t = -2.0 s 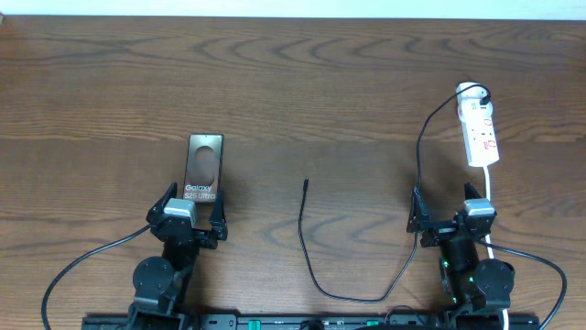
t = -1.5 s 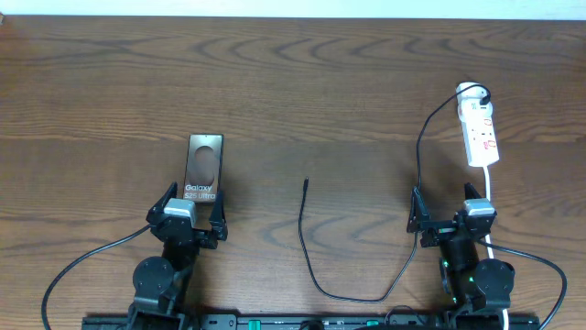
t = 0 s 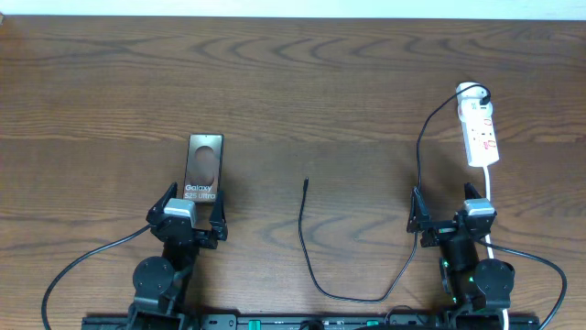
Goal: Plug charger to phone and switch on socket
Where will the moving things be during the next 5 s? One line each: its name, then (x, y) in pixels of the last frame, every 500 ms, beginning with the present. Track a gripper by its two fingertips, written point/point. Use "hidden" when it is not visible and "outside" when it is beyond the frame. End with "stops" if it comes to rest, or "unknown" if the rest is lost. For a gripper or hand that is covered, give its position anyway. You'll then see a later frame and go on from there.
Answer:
robot's left gripper: (180, 186)/(221, 192) (180, 186)/(221, 192) (180, 186)/(221, 192) (180, 186)/(221, 192) (180, 186)/(221, 192) (179, 186)/(221, 192) (174, 155)/(218, 160) (165, 101)/(210, 103) (157, 119)/(197, 114) (158, 119)/(198, 114) (160, 129)/(207, 126)

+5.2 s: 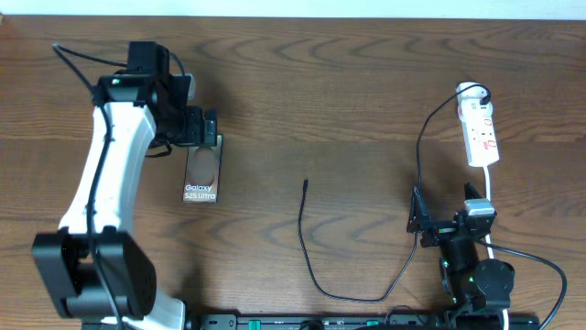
robot's left gripper: (170, 137)/(215, 137) (176, 154)/(218, 153) (174, 159)/(216, 159) (182, 170)/(223, 173) (182, 168)/(223, 171) (184, 167)/(225, 170) (180, 174)/(220, 176) (181, 170)/(221, 172) stops

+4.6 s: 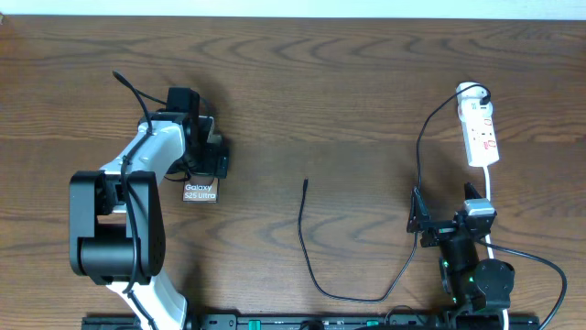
Galaxy smartphone: (203, 168) (203, 168) (203, 168) (203, 168) (203, 168) (201, 168) (201, 168) (201, 168) (201, 168) (202, 164) (211, 146)
robot's left gripper: (182, 167)/(221, 171) (182, 168)/(221, 172) (182, 169)/(221, 173) (182, 170)/(221, 173) (183, 170)/(220, 173) (185, 171)/(218, 173) (186, 171)/(216, 173) (187, 171)/(216, 173) (187, 171)/(216, 173) (187, 170)/(216, 173) (185, 151)/(215, 153)

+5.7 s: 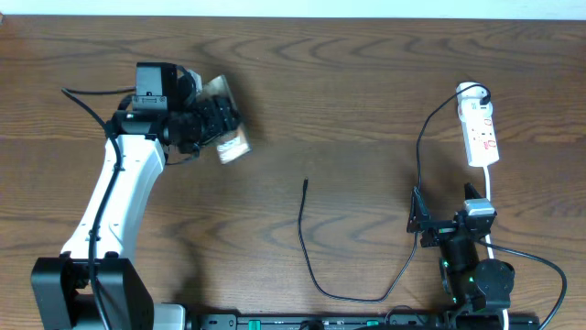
Galaxy smartphone: (223, 120) (260, 128) (270, 127) (271, 126) (269, 125) (230, 155) (208, 171) (202, 175) stops
robot's left gripper: (218, 130)/(241, 115) (265, 141)/(267, 105) (272, 142)/(271, 104) (272, 143)/(271, 104) (271, 142)/(270, 104) (236, 164)/(239, 130) (201, 189)/(208, 157) stops
robot's right gripper: (416, 189)/(464, 185) (416, 189)/(464, 185) (416, 189)/(464, 185) (416, 189)/(464, 185) (416, 189)/(464, 185) (416, 189)/(464, 185) (416, 189)/(464, 185) (418, 186)/(467, 182) (425, 178)/(477, 171) (373, 120)/(402, 103) (305, 130)/(311, 143)

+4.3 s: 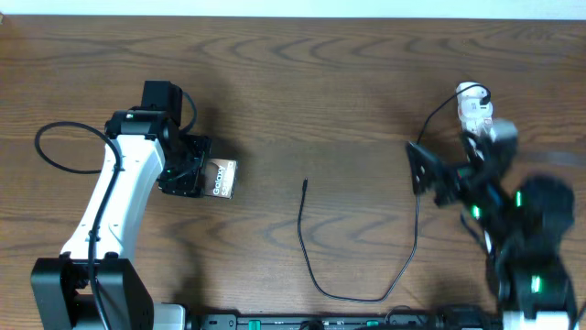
Galaxy smartphone: (202, 175) (202, 175) (204, 175) (213, 174) (230, 175) (240, 174) (249, 173) (255, 172) stops
robot's left gripper: (199, 190)/(207, 158) (199, 190)/(207, 158) (200, 190)/(207, 158) (214, 189)/(219, 157) (232, 189)/(235, 157) (238, 189)/(240, 157) stops
robot's right gripper: (409, 143)/(457, 133) (336, 117)/(342, 124) (270, 148)/(281, 161) (257, 148)/(274, 159) (246, 159)/(265, 167) (236, 174)/(251, 177) (232, 178)/(246, 179) (234, 173)/(248, 175) (232, 175)/(244, 178) (233, 178)/(242, 180) (236, 179)/(243, 181)

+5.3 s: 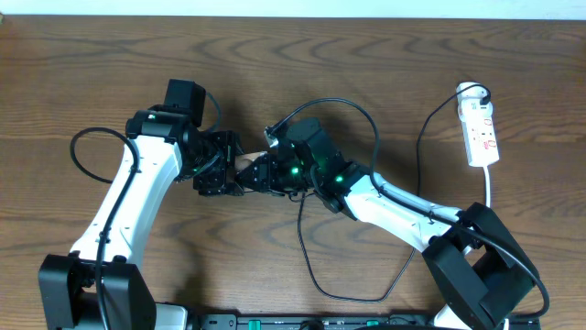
Galaxy smartphone: (255, 172) (256, 172) (257, 173) (258, 173) (263, 169) (284, 124) (277, 99) (256, 101) (239, 107) (230, 110) (230, 111)
robot's left gripper: (239, 188)/(242, 156) (241, 189)/(243, 156) (242, 189)/(245, 157) (242, 190)/(246, 155) (235, 178)/(240, 138) (199, 136)/(207, 101) (207, 108)/(203, 83) (220, 111)/(212, 83) stops
robot's right gripper: (237, 179)/(243, 181) (238, 179)/(243, 181) (241, 179)/(241, 179) (241, 179)/(242, 179) (256, 174)/(257, 174) (292, 126)/(292, 127) (281, 100)/(281, 100) (249, 108)/(249, 108) (232, 112)/(232, 113) stops

